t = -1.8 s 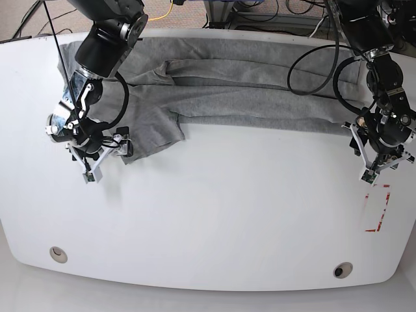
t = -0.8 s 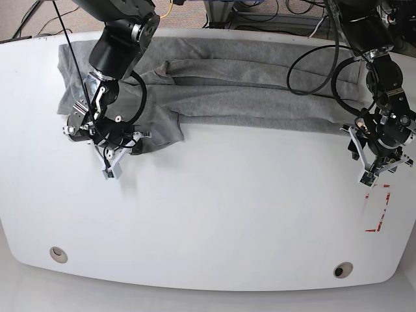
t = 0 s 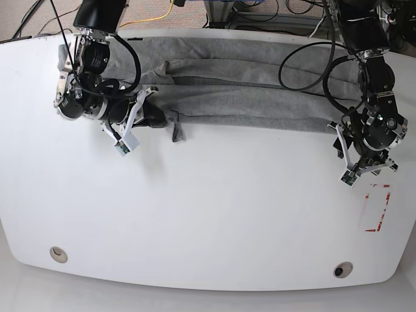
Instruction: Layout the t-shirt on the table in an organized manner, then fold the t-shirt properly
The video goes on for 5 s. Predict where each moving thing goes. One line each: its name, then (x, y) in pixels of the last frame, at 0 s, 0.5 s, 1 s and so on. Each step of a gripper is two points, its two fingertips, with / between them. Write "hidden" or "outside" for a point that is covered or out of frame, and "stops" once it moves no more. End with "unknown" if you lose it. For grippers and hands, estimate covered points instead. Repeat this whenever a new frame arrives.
grey t-shirt: (205, 82) (206, 81) (206, 81) (206, 81) (207, 84) (208, 96) (204, 113) (201, 127) stops
robot's left gripper: (356, 169)/(342, 160) (350, 169)/(336, 159) (349, 168)/(334, 159) (329, 144)/(316, 133) (327, 112)/(321, 107) (316, 111)/(310, 107) (305, 138)/(299, 134) (318, 153)/(309, 146) (368, 164)/(349, 159) (372, 141)/(357, 141) (350, 137)/(337, 137)
robot's right gripper: (161, 124)/(160, 125) (174, 93)/(174, 94) (187, 66)/(167, 87) (149, 84)/(135, 95) (116, 80)/(110, 82) (103, 90)/(97, 92) (96, 117)/(90, 119) (93, 126)/(87, 127) stops

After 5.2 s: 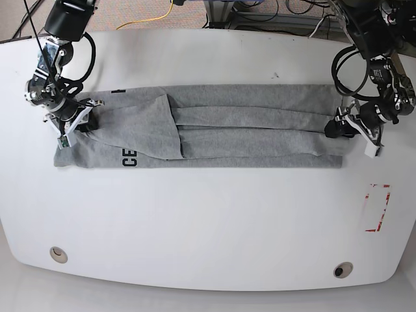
grey t-shirt: (201, 127) (201, 127) (201, 127) (198, 128) (192, 129) (172, 130) (165, 130) stops
robot's left gripper: (343, 138)/(330, 138) (327, 144)/(313, 143) (319, 144)/(316, 144) (323, 150)/(320, 150) (292, 150)/(289, 149) (238, 163)/(235, 162) (217, 160)/(214, 158) (217, 160)/(206, 153) (181, 157)/(169, 146) (256, 177)/(243, 169) (245, 157)/(233, 149)

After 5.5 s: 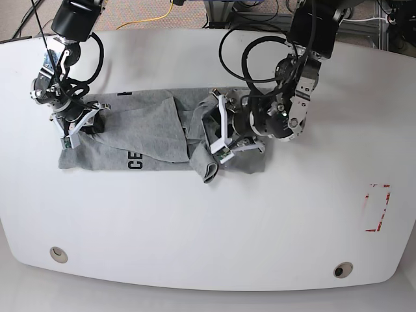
robot's left gripper: (216, 138)/(205, 127) (194, 135)/(184, 122) (233, 166)/(220, 157) (221, 172)/(208, 167) (183, 165)/(170, 158) (207, 160)/(194, 152) (246, 149)/(243, 147) (255, 140)/(252, 138) (259, 139)/(256, 138) (262, 140)/(260, 139) (264, 139)/(261, 137)
robot's right gripper: (103, 127)/(97, 128) (103, 127)/(97, 128) (103, 127)/(97, 128) (103, 127)/(97, 128) (103, 128)/(97, 128) (104, 128)/(97, 128) (103, 128)/(97, 128) (109, 127)/(97, 128) (80, 152)/(50, 150) (78, 144)/(55, 134) (88, 139)/(67, 129)

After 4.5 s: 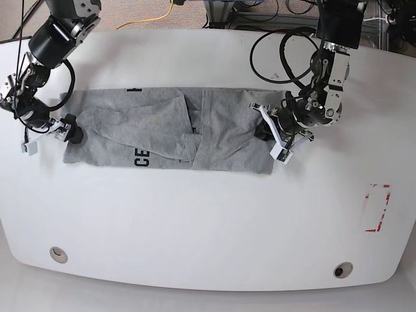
grey t-shirt: (171, 129) (174, 128) (177, 128) (169, 129) (161, 129) (157, 126) (161, 127) stops
robot's left gripper: (262, 140)/(260, 139) (264, 139)/(261, 137) (264, 139)/(261, 138) (246, 139)/(244, 137) (212, 143)/(210, 141) (187, 131)/(184, 129) (184, 130)/(182, 128) (185, 130)/(182, 128) (186, 133)/(183, 131) stops
robot's right gripper: (78, 144)/(55, 134) (88, 139)/(67, 129) (113, 138)/(92, 134) (98, 132)/(94, 132) (103, 139)/(98, 140) (140, 141)/(136, 143) (171, 138)/(166, 141) (168, 137)/(163, 140) (167, 129)/(163, 133) (163, 132)/(159, 135) (178, 123)/(151, 145)

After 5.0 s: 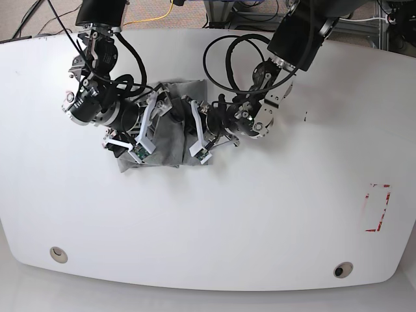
robot's left gripper: (188, 133)/(186, 131) (203, 155)/(200, 153) (261, 184)/(258, 183) (281, 180)/(278, 179) (280, 174)/(276, 173) (287, 178)/(284, 177) (286, 177)/(283, 176) (286, 177)/(283, 175) (286, 176)/(283, 175) (290, 174)/(286, 172) (352, 185)/(349, 185)
robot's right gripper: (178, 123)/(151, 145) (193, 122)/(163, 149) (183, 122)/(153, 149) (144, 129)/(113, 151) (173, 129)/(144, 147) (231, 120)/(204, 145) (215, 131)/(188, 156) (188, 100)/(161, 124) (214, 96)/(187, 118) (227, 125)/(199, 147) (204, 153)/(172, 179)

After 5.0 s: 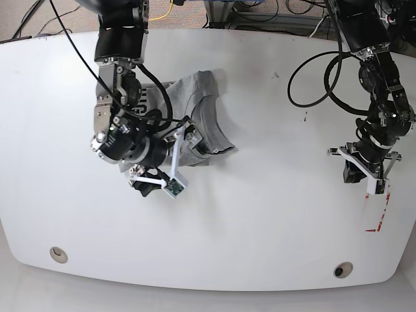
robot's left gripper: (352, 185)/(349, 185) (367, 179)/(364, 179) (371, 169)/(368, 170) (371, 167)/(368, 167) (371, 168)/(367, 168) (365, 169)/(362, 168) (355, 169)/(352, 169) (285, 165)/(282, 163) (187, 137)/(184, 135) (170, 114)/(168, 111) (203, 114)/(201, 112)
robot's right gripper: (204, 153)/(172, 179) (219, 152)/(191, 184) (226, 137)/(202, 168) (223, 147)/(213, 160) (217, 156)/(216, 157) (211, 169)/(210, 170) (217, 159)/(204, 177) (186, 168)/(158, 190) (117, 155)/(106, 160) (122, 153)/(117, 155) (129, 148)/(125, 149)

